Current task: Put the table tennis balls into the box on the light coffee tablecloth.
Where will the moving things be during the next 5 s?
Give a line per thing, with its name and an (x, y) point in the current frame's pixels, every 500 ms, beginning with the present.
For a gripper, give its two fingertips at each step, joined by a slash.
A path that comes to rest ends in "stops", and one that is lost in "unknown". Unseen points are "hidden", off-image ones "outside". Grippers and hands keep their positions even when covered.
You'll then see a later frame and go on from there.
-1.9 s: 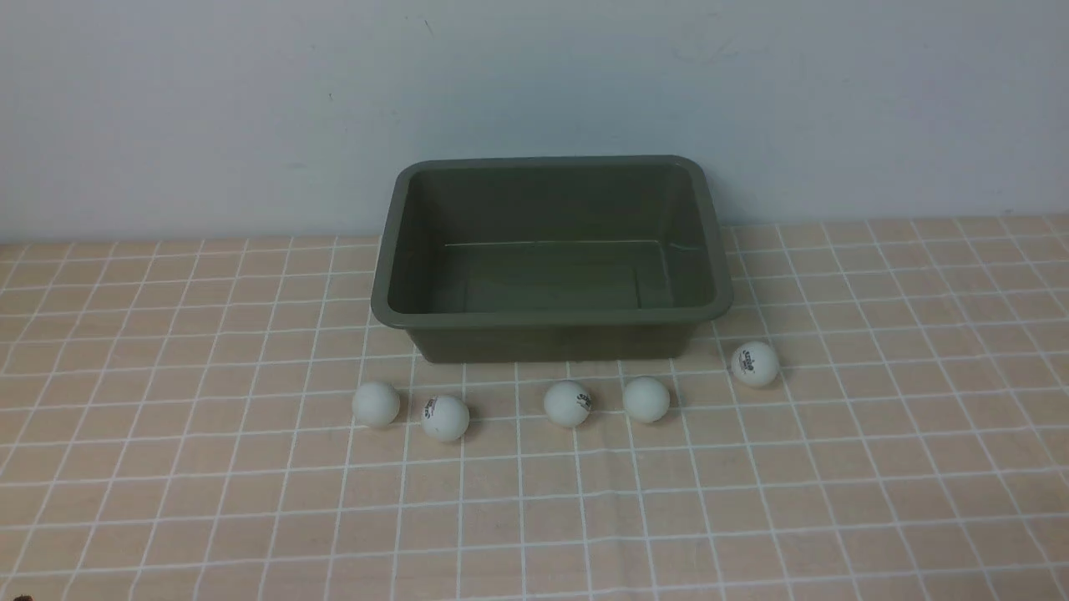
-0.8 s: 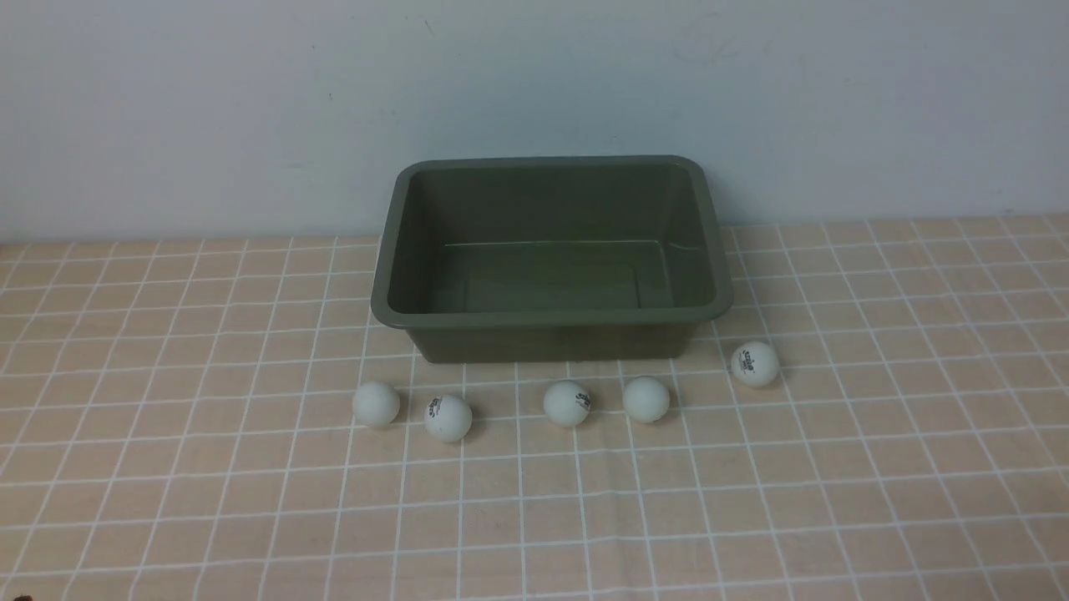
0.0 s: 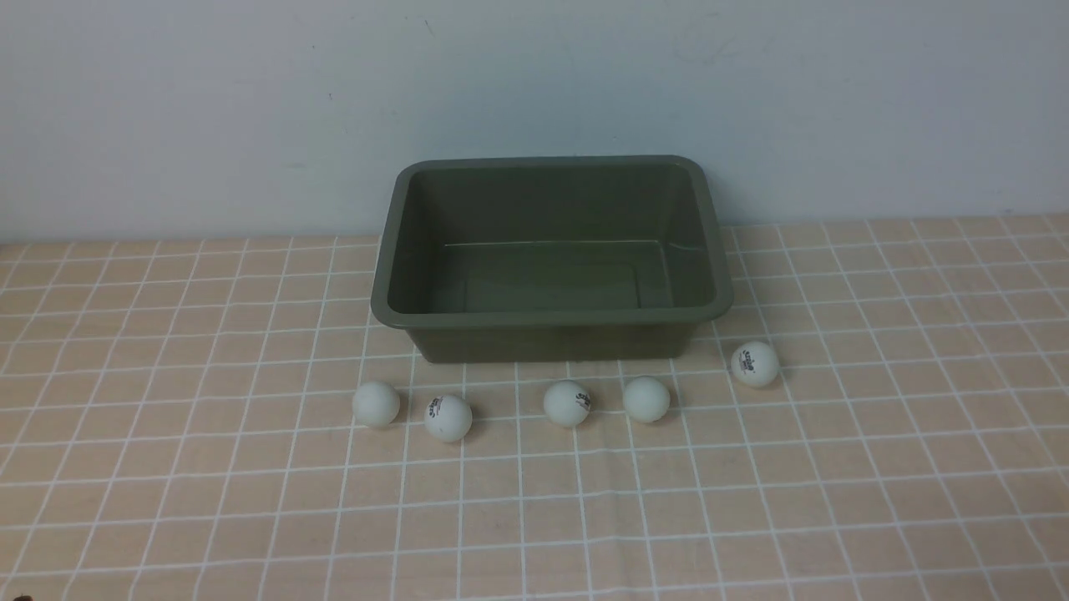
robot's left gripper: outside outside outside (16, 583)/(41, 575) outside outside/(9, 521) outside/(31, 482) (142, 446)/(170, 458) (171, 320)/(215, 347) (234, 325)/(276, 351) (308, 326)/(340, 363)
robot's right gripper: outside outside outside outside outside outside outside outside outside outside (1064, 472)/outside

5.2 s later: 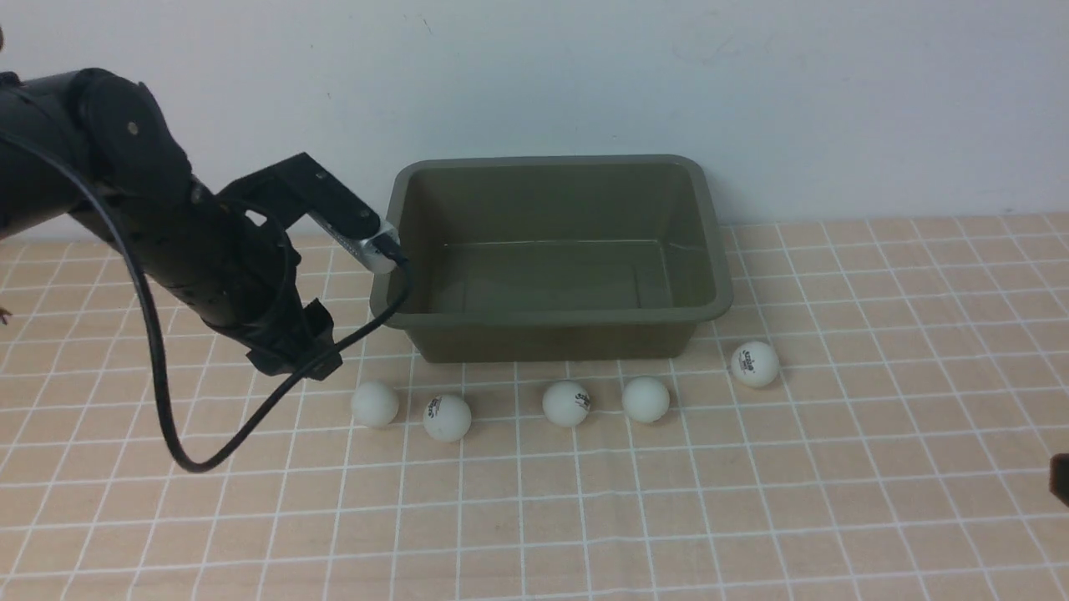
white table tennis ball: (376, 404) (376, 404) hidden hidden hidden (499, 282) (528, 314) (540, 326) (528, 324) hidden hidden
robot's left gripper: (297, 330)/(328, 365) (340, 355)/(368, 384) (361, 376)/(387, 405) (346, 388)/(366, 413) (443, 218)/(466, 241) (468, 206)/(499, 240) (421, 47)/(447, 55) (353, 251)/(363, 254) (397, 429)/(420, 434) (430, 379)/(478, 396) (431, 386)/(479, 404)
robot's right gripper: (1064, 472)/outside (1060, 472)/outside (1050, 479)/outside (1050, 477)/outside (1056, 468)/outside (1042, 472)/outside (1032, 487)/(1067, 465) (1031, 496)/(1067, 474) stops

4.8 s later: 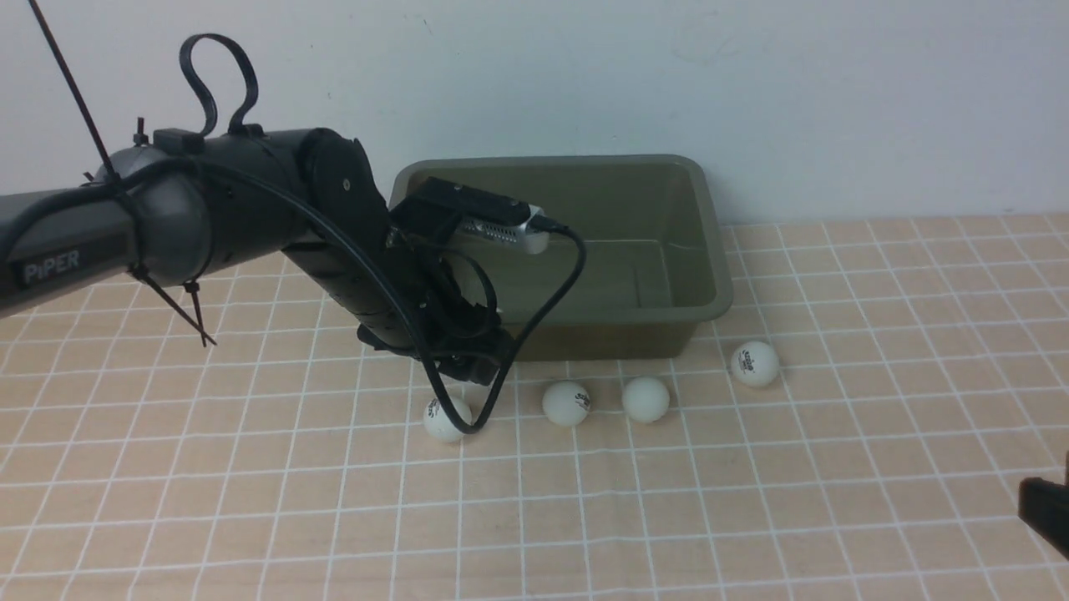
white table tennis ball: hidden hidden (501, 326) (507, 326) (508, 326) (579, 317) (640, 290) (644, 257) (649, 252) (653, 255) (647, 274)
white table tennis ball: (448, 417) (446, 417) (442, 427) (528, 282) (496, 287) hidden (576, 322) hidden hidden hidden hidden
robot's left gripper: (442, 356)/(490, 375) (427, 400)/(474, 418) (434, 411)/(469, 424) (527, 282)/(561, 295) (463, 236)/(498, 248) (488, 121)/(530, 124) (523, 106)/(550, 104) (475, 363)/(497, 371) (553, 367)/(593, 387) (537, 354)/(584, 366) (533, 397)/(577, 407)
robot's right gripper: (1031, 496)/(1067, 474) (1023, 509)/(1059, 486) (1023, 509)/(1059, 487) (1023, 510)/(1058, 487) (1007, 540)/(1040, 515) (1005, 546)/(1037, 521) (1007, 541)/(1040, 516) (1009, 539)/(1042, 514) (1010, 527)/(1043, 504) stops

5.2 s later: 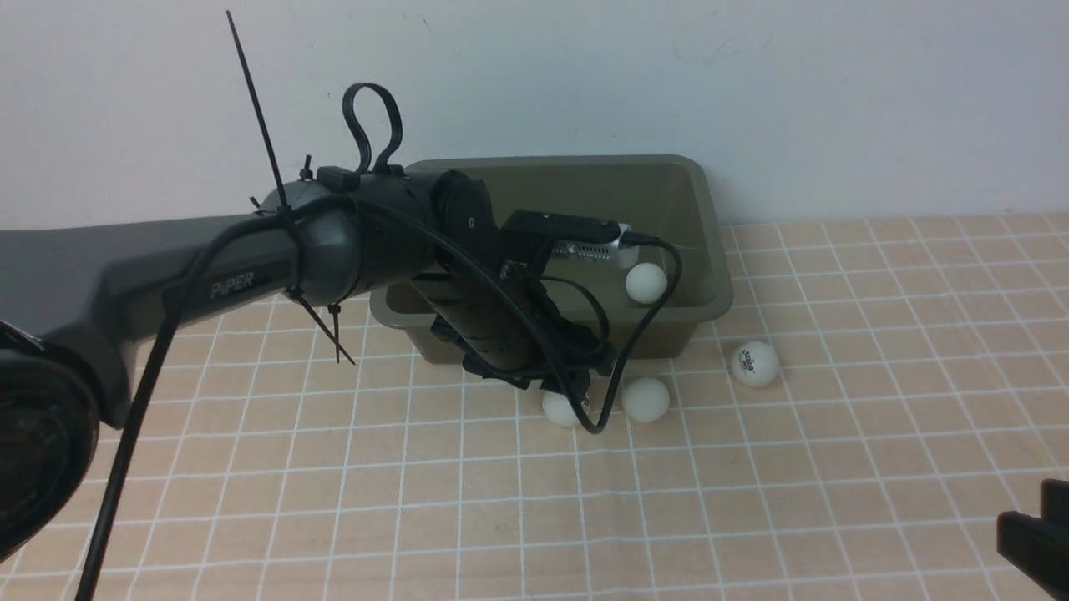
white table tennis ball: (568, 404) (560, 379) (541, 307) (522, 236) (511, 215) (514, 295) (533, 288) (537, 297) (541, 307) stops
robot's left gripper: (538, 382)/(582, 393) (551, 387)/(593, 401) (555, 396)/(590, 410) (593, 284)/(629, 301) (476, 203)/(509, 221) (457, 124)/(498, 140) (319, 20)/(321, 21) (232, 387)/(232, 387) (178, 376)/(178, 376) (211, 378)/(211, 378) (226, 376)/(226, 376)
robot's right gripper: (1008, 530)/(1041, 506) (1008, 530)/(1041, 506) (1008, 530)/(1041, 506) (1010, 532)/(1044, 508) (1010, 532)/(1044, 508) (1013, 529)/(1047, 504) (1020, 516)/(1055, 491) (1020, 501)/(1055, 475) (964, 384)/(992, 353) (944, 328)/(969, 316) (810, 305)/(842, 287)

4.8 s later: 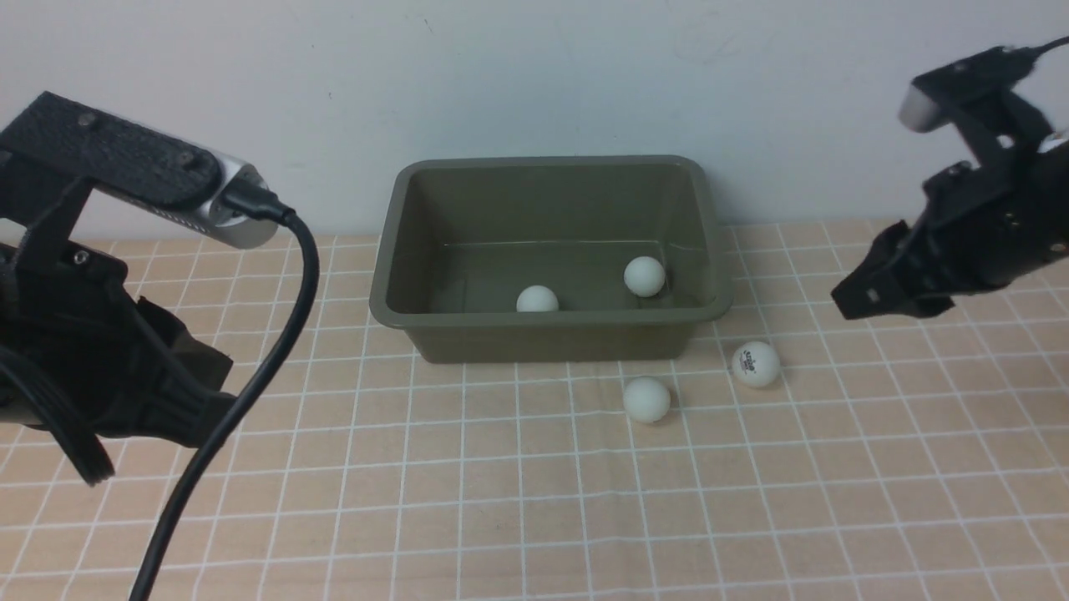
white table tennis ball: (645, 275) (645, 275) (645, 275) (645, 275) (645, 275) (646, 259) (647, 243) stops
white table tennis ball: hidden hidden hidden hidden hidden hidden (660, 304) (654, 288) (647, 269) (648, 277) (650, 285)
white table tennis ball: (755, 364) (755, 364) (755, 364) hidden (666, 195) (577, 215) (488, 234) (451, 241) stops
robot's left gripper: (216, 373)/(216, 373) (239, 377)/(239, 377) (243, 378)/(243, 378) (244, 375)/(244, 375) (244, 375)/(244, 375) (246, 371)/(246, 371) stops
robot's right gripper: (845, 305)/(869, 293) (767, 323)/(811, 298) (743, 371)/(780, 344) (767, 329)/(794, 309) (652, 205)/(679, 196) (648, 198)/(691, 173) (753, 117)/(799, 99) (719, 297)/(766, 280) (663, 365)/(714, 351) (644, 402)/(692, 387) (628, 406)/(673, 390)

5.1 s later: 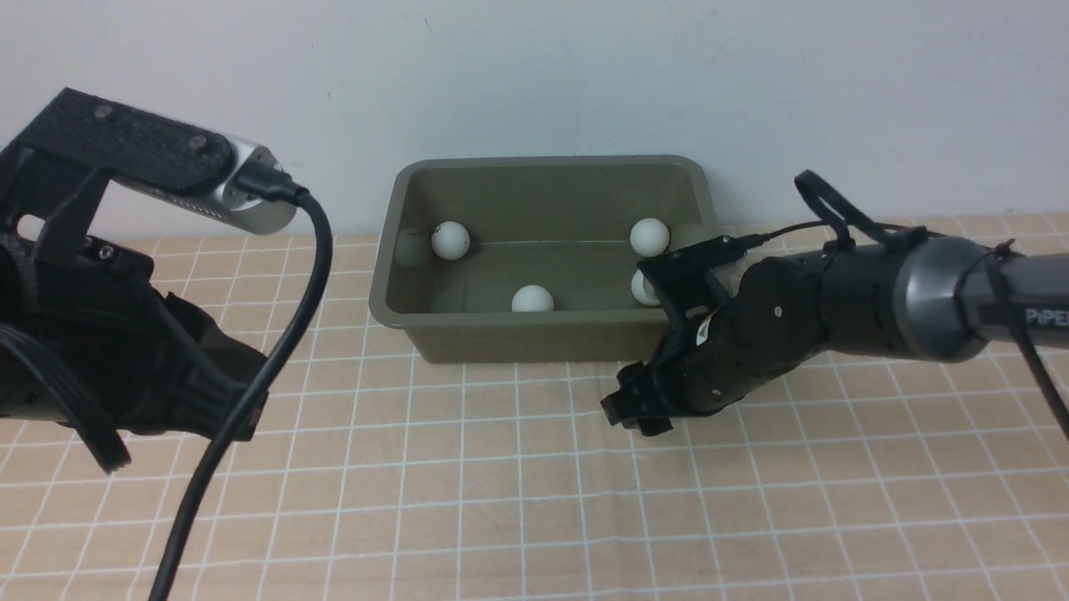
white table tennis ball: (531, 305) (531, 305) (529, 305) (517, 301) (506, 298) (506, 298) (521, 302) (536, 305) (552, 308) (548, 308) (542, 306)
white table tennis ball: hidden hidden (606, 252) (603, 258) (599, 255) (590, 245) stops
robot's left gripper: (253, 371)/(253, 371) (255, 371)/(255, 371) (257, 363)/(257, 363) (252, 386)/(252, 386) (259, 358)/(259, 358) (261, 347)/(261, 347) (265, 338)/(265, 338) stops
robot's right gripper: (630, 414)/(672, 399) (699, 374)/(734, 350) (580, 260)/(612, 238) (636, 249)/(677, 210) outside outside (1027, 325)/(1027, 325) (1031, 409)/(1031, 409) outside outside outside

